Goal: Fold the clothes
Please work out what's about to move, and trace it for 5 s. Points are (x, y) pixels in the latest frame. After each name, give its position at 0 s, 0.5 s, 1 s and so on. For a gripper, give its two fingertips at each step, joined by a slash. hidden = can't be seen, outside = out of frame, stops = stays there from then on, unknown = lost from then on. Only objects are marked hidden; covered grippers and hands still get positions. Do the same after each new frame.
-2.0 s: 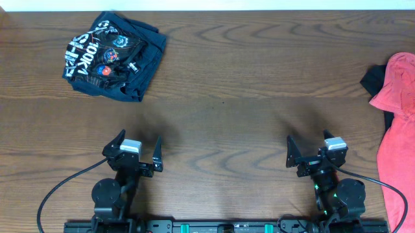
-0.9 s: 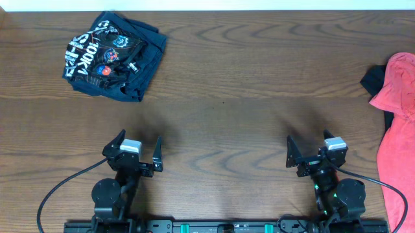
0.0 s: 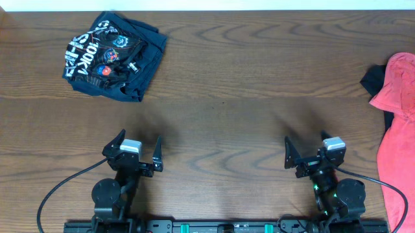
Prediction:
coral red t-shirt: (398, 136) (398, 136) (398, 136) (398, 136) (398, 136) (398, 136) (400, 137) (376, 110) (327, 131) (327, 134) (326, 137)
plain black garment: (389, 100) (389, 100) (389, 100) hidden (389, 100) (389, 100) (389, 100) hidden (393, 123) stops
robot's left gripper: (127, 130)/(160, 137) (139, 130)/(170, 140) (139, 119)/(170, 121) (150, 112)/(178, 110) (151, 112)/(179, 110) (151, 112)/(179, 110) (151, 112)/(179, 110) (138, 105)/(168, 104) (109, 112)/(147, 111) (131, 118)/(165, 120) (193, 127)/(216, 137)
robot's right gripper: (287, 137)/(319, 131) (277, 139)/(306, 131) (276, 107)/(304, 110) (338, 64)/(362, 77) (371, 86)/(385, 100) (381, 102)/(384, 104) (396, 74)/(396, 74) (307, 52)/(307, 52) (192, 103)/(199, 99) (242, 81)/(260, 81) (275, 84)/(293, 89)

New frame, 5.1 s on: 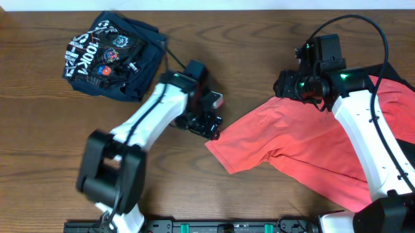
coral red t-shirt: (326, 137) (325, 137) (324, 137) (321, 138) (318, 139) (314, 138) (309, 132) (296, 122) (258, 105) (240, 110) (240, 111)
plain black garment: (393, 123) (393, 123) (393, 123) (393, 123) (393, 123) (393, 123) (392, 124) (390, 123) (385, 118) stops
robot's left gripper: (199, 129)/(219, 138) (210, 138)/(223, 145) (199, 144)/(199, 144) (182, 123)/(183, 123) (182, 123)/(182, 123) (182, 121)/(182, 121) (182, 121)/(182, 121) (167, 128)/(168, 128) (122, 133)/(123, 133) (116, 133)/(128, 132) (122, 130)/(134, 128)
robot's right gripper: (275, 87)/(293, 91) (276, 90)/(295, 94) (286, 88)/(306, 93) (304, 78)/(327, 86) (335, 77)/(353, 90) (343, 81)/(351, 90) (350, 87)/(350, 87) (357, 30)/(357, 30) (289, 4)/(293, 6) (308, 48)/(323, 59) (358, 112)/(358, 112)

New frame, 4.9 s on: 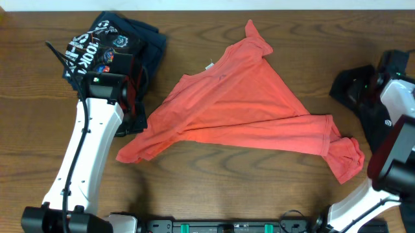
plain black garment: (385, 118) (396, 121) (402, 123) stops
robot's left gripper: (120, 130)/(132, 128) (125, 129)/(137, 127) (126, 128)/(140, 126) (125, 125)/(147, 121) (131, 141)/(153, 138) (140, 151)/(140, 151) (118, 116)/(119, 116) (135, 142)/(146, 138) (141, 153)/(150, 150) (128, 136)/(143, 131) (136, 145)/(138, 144)
robot's right gripper: (355, 101)/(355, 101) (397, 110)/(397, 110) (394, 96)/(400, 105) (356, 68)/(367, 80) (297, 96)/(314, 104) (299, 101)/(319, 109) (320, 113)/(342, 123) (315, 123)/(335, 136) (326, 111)/(347, 127) stops

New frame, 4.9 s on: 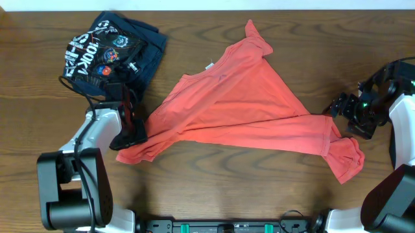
coral red t-shirt: (240, 111) (233, 112) (215, 110) (210, 108) (210, 108) (209, 107) (208, 106) (208, 106) (213, 105) (232, 104) (244, 111)
robot's left gripper: (130, 143)/(141, 140) (125, 118)/(126, 118) (114, 102)/(114, 101) (114, 104)/(115, 104) (114, 104)/(115, 104) (114, 104)/(115, 104) (114, 104)/(115, 104) (114, 104)/(115, 104) (114, 105)/(115, 104) (113, 100)/(114, 99) (83, 87)/(84, 87)
robot's right gripper: (323, 113)/(344, 128) (318, 122)/(339, 138) (297, 148)/(314, 160) (286, 150)/(301, 159) (304, 137)/(321, 147) (284, 148)/(299, 157) (280, 143)/(292, 150) (279, 149)/(279, 149) (286, 128)/(286, 128) (329, 90)/(329, 90) (396, 68)/(396, 68)

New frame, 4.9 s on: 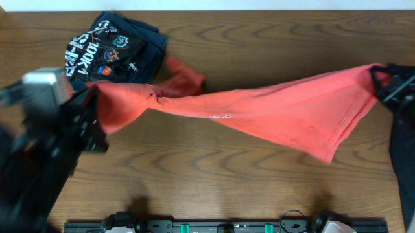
coral red t-shirt: (253, 105) (211, 137) (259, 100) (256, 73) (253, 55) (256, 77) (256, 87) (257, 89) (257, 83) (257, 80) (257, 79)
robot's left gripper: (94, 85)/(95, 85) (48, 105)/(50, 105) outside outside (162, 70)/(163, 70) (164, 112)/(164, 112) (163, 157)/(164, 157) (169, 140)/(169, 140) (173, 113)/(174, 113) (172, 96)/(172, 96) (170, 89)/(172, 89)
robot's right gripper: (375, 69)/(375, 69) outside outside outside (382, 79)/(382, 79) (377, 132)/(377, 132) (382, 144)/(382, 144) (365, 125)/(365, 125) (363, 116)/(363, 116) (370, 109)/(370, 109) (372, 109)/(372, 109)

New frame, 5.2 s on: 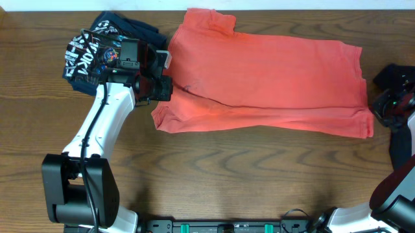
robot's left gripper: (169, 89)/(172, 89) (164, 101)/(175, 102) (167, 111)/(180, 113) (168, 96)/(181, 98) (171, 88)/(172, 88) (166, 92)/(170, 92) (154, 114)/(169, 113) (158, 128)/(164, 127) (161, 123)/(162, 123) stops
robot's right gripper: (371, 106)/(375, 111) (363, 111)/(373, 124) (342, 138)/(353, 151) (342, 139)/(352, 152) (343, 142)/(355, 156) (350, 130)/(358, 139) (352, 133)/(358, 140) (362, 137)/(370, 151) (365, 129)/(371, 139) (365, 130)/(368, 136) (369, 136)/(369, 136)

